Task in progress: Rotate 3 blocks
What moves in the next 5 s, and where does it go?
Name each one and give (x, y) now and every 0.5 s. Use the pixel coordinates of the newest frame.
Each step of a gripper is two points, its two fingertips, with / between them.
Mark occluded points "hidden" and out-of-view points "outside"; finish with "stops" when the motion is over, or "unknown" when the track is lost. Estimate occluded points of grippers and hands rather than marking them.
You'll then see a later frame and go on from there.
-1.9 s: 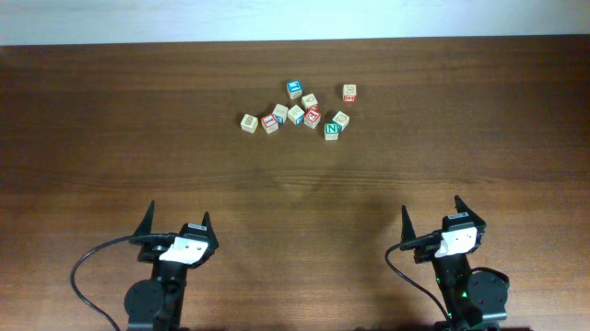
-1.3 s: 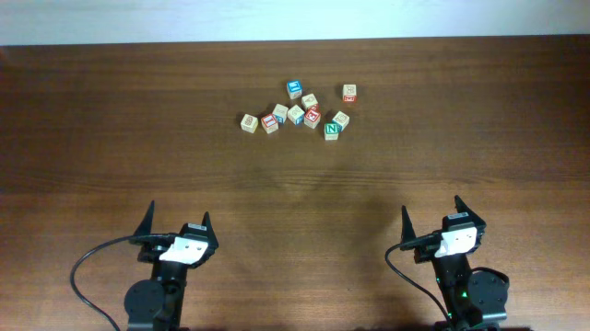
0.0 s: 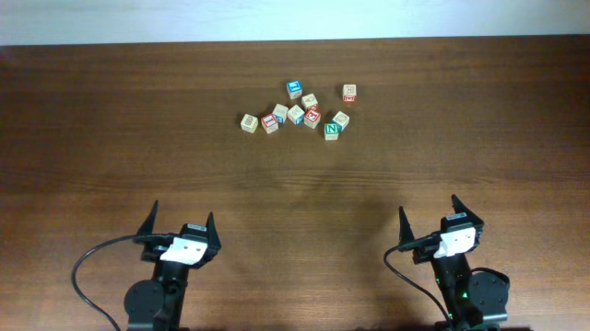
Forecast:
wooden block with blue H: (341, 120) (341, 120) (341, 120) (341, 120) (341, 120) hidden hidden (333, 175) (335, 174) (336, 174) (341, 172)
wooden block with green N: (331, 131) (331, 131) (331, 131) (331, 131) (331, 131) (332, 134) (333, 137) hidden hidden (325, 144) (324, 175)
robot's left gripper: (158, 202)/(207, 212) (163, 194)/(215, 208) (187, 155)/(232, 180) (204, 129)/(243, 150) (158, 138)/(200, 130) (162, 144)/(205, 137) stops
robot's right gripper: (402, 208)/(450, 196) (406, 201)/(457, 186) (393, 180)/(440, 161) (366, 152)/(402, 137) (322, 94)/(351, 94) (327, 117)/(346, 114) (339, 118)/(348, 117) (328, 173)/(336, 172) (318, 127)/(339, 125) (321, 138)/(330, 137) (320, 166)/(329, 164)

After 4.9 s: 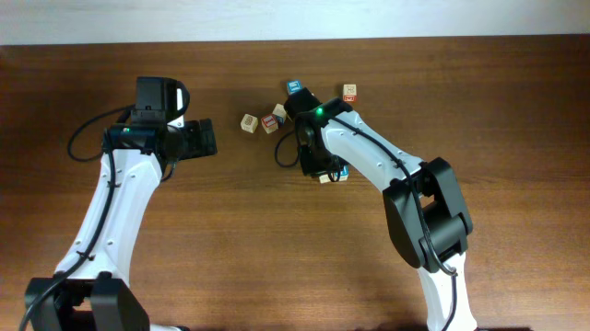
wooden picture block with blue and red sides: hidden (296, 114) hidden hidden (303, 177) (308, 180) hidden hidden hidden hidden hidden
robot's left gripper: (161, 144)/(207, 136) (161, 145)/(207, 136) (161, 144)/(207, 136) (161, 145)/(207, 136) (161, 145)/(207, 137) (164, 135)/(211, 126) (171, 139)/(213, 131) (145, 139)/(191, 126) stops
robot's right gripper: (320, 170)/(328, 168) (306, 141)/(326, 139) (282, 112)/(300, 102) (293, 116)/(300, 114) (302, 175)/(311, 174) (282, 111)/(305, 108) (326, 182)/(341, 182) (297, 195)/(299, 194) (307, 190)/(309, 190) (288, 186)/(289, 186) (312, 164)/(312, 164)

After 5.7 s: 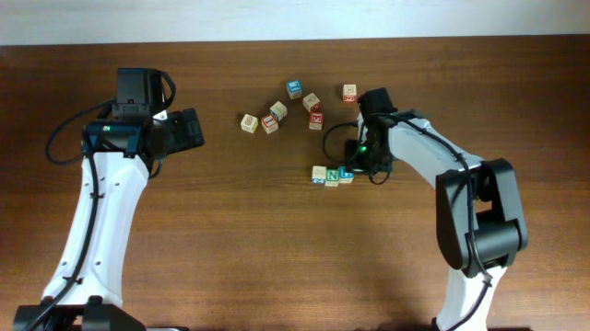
wooden block with blue H: (346, 175) (314, 187) (293, 192) (282, 193) stops
wooden block with green N: (332, 177) (301, 191) (279, 193) (268, 193) stops
wooden picture block with blue and red sides: (319, 175) (300, 178) (295, 178) hidden (298, 178) (297, 185) (297, 192) stops
robot's left gripper: (144, 141)/(191, 127) (178, 153)/(220, 144) (186, 149)/(228, 141) (182, 139)/(224, 130) (174, 138)/(217, 128) (174, 138)/(217, 128) (175, 138)/(216, 128) (187, 153)/(211, 148) (235, 174)/(235, 174) (260, 187)/(260, 187) (253, 186)/(259, 185)
robot's right gripper: (353, 167)/(354, 167) (325, 183)/(325, 183) (302, 200)/(302, 200) (297, 197)/(297, 197) (289, 167)/(304, 161) (300, 186)/(310, 185) (285, 177)/(302, 177) (324, 165)/(331, 165) (313, 194)/(313, 194) (304, 196)/(305, 196) (304, 194)/(310, 193)

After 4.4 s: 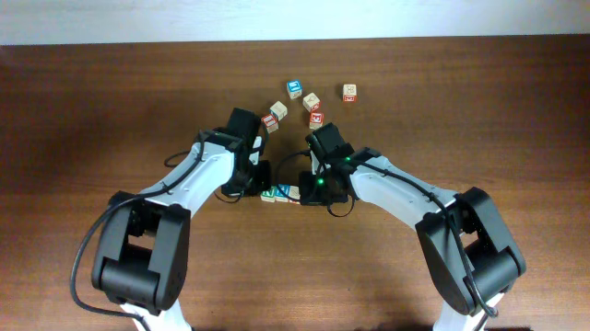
robot's left gripper: (259, 187)/(259, 187) (258, 188)/(261, 187) (247, 178)/(257, 177) (172, 142)/(184, 136) (172, 144)/(185, 138) (172, 144)/(185, 138) (171, 144)/(185, 138) (172, 145)/(185, 138) (172, 145)/(185, 138) (166, 145)/(181, 138) (166, 145)/(181, 138)
robot's right gripper: (304, 196)/(305, 196) (305, 193)/(311, 192) (300, 183)/(309, 182) (269, 169)/(280, 168) (271, 179)/(281, 179) (264, 195)/(277, 192) (265, 205)/(273, 204) (268, 201)/(276, 200) (269, 200)/(276, 200) (255, 202)/(255, 202) (263, 196)/(264, 196)

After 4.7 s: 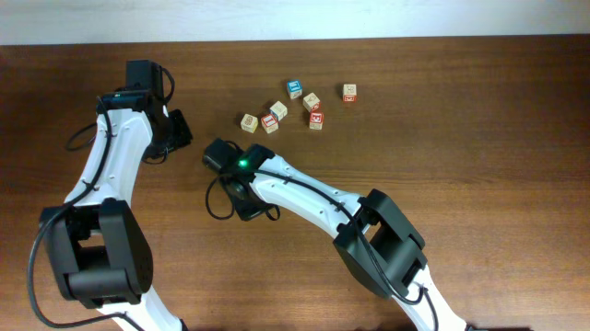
robot's left gripper: (166, 145)/(181, 138) (166, 145)/(181, 138) (166, 145)/(181, 138) (160, 145)/(175, 139) (160, 146)/(175, 139) (213, 168)/(222, 166) (220, 173)/(228, 171) (214, 133)/(214, 133) (235, 183)/(235, 183) (258, 186)/(258, 186) (260, 188)/(260, 188)
robot's right gripper: (259, 205)/(259, 205) (265, 197)/(265, 197) (239, 188)/(240, 188) (257, 184)/(257, 184) (289, 148)/(290, 148) (314, 195)/(314, 195) (302, 190)/(303, 191) (363, 154)/(367, 154) (323, 179)/(323, 179) (315, 188)/(315, 188) (314, 191)/(314, 191)

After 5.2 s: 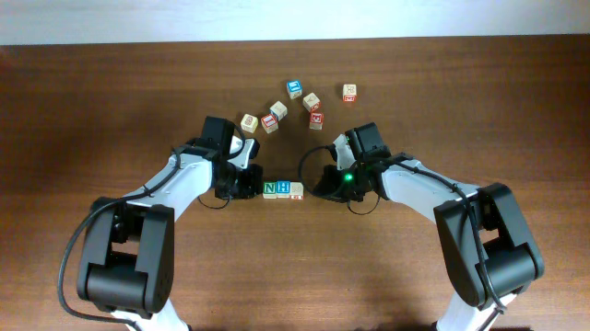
wooden block with blue H: (283, 189) (283, 189) (283, 189) (279, 190) (275, 189) (271, 188) (265, 187) hidden (265, 187) stops
wooden block with green N: (269, 190) (269, 190) (269, 190) (265, 190) (262, 189) (259, 189) (256, 189) (261, 190) (267, 190) stops
wooden picture block with blue and red sides: (297, 190) (297, 190) (297, 190) (292, 192) (289, 191) (285, 188) (278, 185) (270, 182) stops
robot's left gripper: (260, 188)/(260, 188) (260, 187)/(260, 187) (260, 187)/(260, 187) (257, 186)/(257, 186) (256, 186)/(256, 186) (252, 187)/(252, 187) (248, 188)/(248, 188) (256, 189)/(256, 189) (246, 186)/(246, 186) (255, 184)/(255, 184) (256, 186)/(256, 186)
robot's right gripper: (314, 191)/(314, 191) (312, 192)/(312, 192) (305, 192)/(305, 193) (301, 195)/(301, 195) (300, 196)/(300, 196) (293, 190)/(294, 189) (286, 186)/(286, 186) (266, 189)/(266, 189) (294, 180)/(296, 180) (312, 169)/(316, 169) (312, 169)/(316, 169)

